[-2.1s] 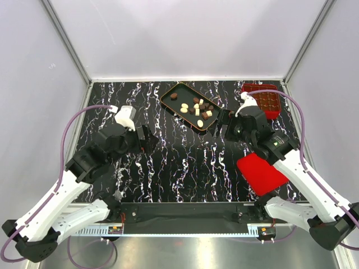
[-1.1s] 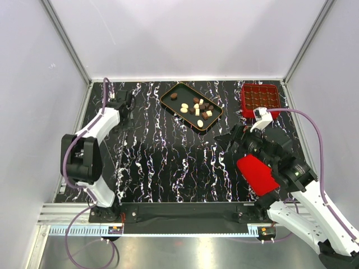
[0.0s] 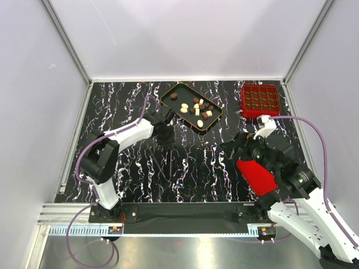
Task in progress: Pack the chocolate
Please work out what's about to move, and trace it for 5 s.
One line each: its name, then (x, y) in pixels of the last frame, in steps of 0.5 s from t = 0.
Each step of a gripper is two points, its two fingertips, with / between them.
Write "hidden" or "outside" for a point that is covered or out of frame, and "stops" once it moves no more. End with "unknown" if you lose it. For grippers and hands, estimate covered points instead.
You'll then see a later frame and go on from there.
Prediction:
metal tongs: (164, 164) (173, 161) (173, 160) (173, 160) (173, 160) (173, 160) (175, 155) (177, 150) (189, 127) (186, 107) (180, 106)
robot's left gripper: (172, 148)/(172, 148) (175, 144)/(188, 142) (127, 120)/(144, 112) (118, 140)/(136, 134) (112, 140)/(131, 134) (112, 140)/(131, 133) (112, 140)/(131, 134) (114, 140)/(133, 134) (129, 140)/(146, 137) (135, 139)/(151, 137) (135, 139)/(151, 137)
robot's right gripper: (221, 144)/(237, 143) (217, 148)/(234, 149) (191, 148)/(207, 150) (167, 154)/(184, 152) (165, 159)/(182, 155) (167, 161)/(183, 156) (173, 160)/(185, 156) (170, 151)/(182, 146) (193, 131)/(203, 128) (183, 107)/(192, 104) (181, 108)/(189, 105)

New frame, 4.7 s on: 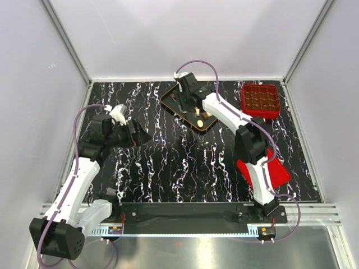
metal tongs: (180, 105) (179, 107) (182, 105) (227, 95) (270, 93) (271, 94) (273, 95) (236, 90) (212, 103) (206, 108) (206, 107)
brown oval chocolate: (174, 96) (174, 96) (177, 95) hidden hidden hidden hidden hidden (269, 93) stops
robot's right gripper: (182, 108)/(191, 105) (180, 108)/(188, 105) (182, 108)/(187, 106) (214, 90)/(220, 88) (269, 96)/(275, 97) (272, 95)/(277, 96) (270, 95)/(278, 97) (235, 89)/(244, 90) (206, 106)/(213, 106) (202, 109)/(209, 109) (204, 111)/(207, 111)

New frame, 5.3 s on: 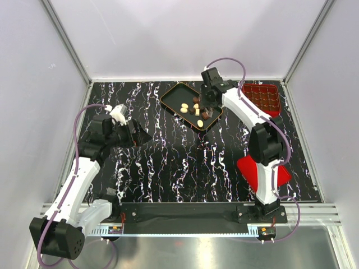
metal tongs: (206, 105) (259, 92) (264, 96) (263, 94) (236, 92) (205, 98) (199, 107) (199, 109) (199, 109) (199, 108) (201, 105)
robot's right gripper: (204, 106)/(208, 106) (255, 92)/(260, 93) (263, 97)/(267, 98) (261, 97)/(268, 99) (237, 88)/(244, 89) (195, 108)/(201, 106) (198, 110)/(204, 108) (199, 112)/(206, 109) (198, 110)/(205, 108) (198, 112)/(204, 109) (199, 112)/(205, 111)

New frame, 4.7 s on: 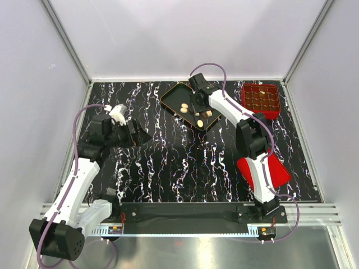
metal tongs: (199, 108) (203, 103) (236, 96) (259, 95) (258, 95) (255, 91) (226, 102) (206, 120) (207, 126) (208, 127) (220, 118)
robot's right gripper: (198, 112)/(204, 110) (199, 110)/(204, 108) (232, 95)/(238, 94) (257, 94)/(263, 95) (256, 98)/(262, 99) (255, 91)/(264, 93) (210, 102)/(218, 101) (201, 122)/(208, 121) (206, 132)/(213, 131) (207, 133)/(213, 132) (207, 126)/(212, 125)

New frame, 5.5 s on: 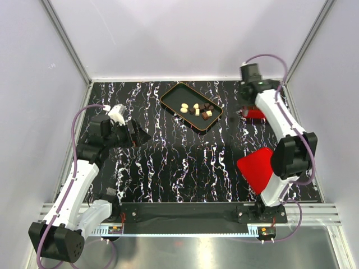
metal tongs: (244, 101) (250, 93) (251, 92) (249, 90) (224, 104) (206, 115) (202, 117) stops
robot's right gripper: (240, 105)/(244, 105) (248, 93)/(252, 93) (249, 94)/(255, 94) (247, 90)/(254, 91) (208, 109)/(215, 108) (202, 116)/(209, 115) (200, 122)/(206, 120) stops

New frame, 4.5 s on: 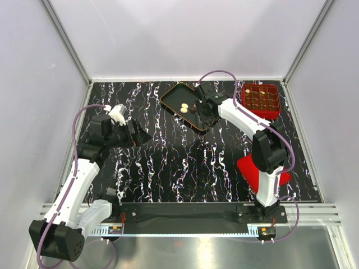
metal tongs: (203, 118) (203, 118) (205, 117) (222, 104) (248, 97) (252, 101) (250, 100) (233, 99) (214, 121) stops
robot's right gripper: (203, 122)/(209, 121) (202, 122)/(209, 121) (203, 124)/(209, 122) (206, 120)/(210, 119) (255, 95)/(259, 95) (249, 100)/(253, 100) (247, 101)/(254, 102) (234, 100)/(241, 100) (210, 127)/(217, 125) stops

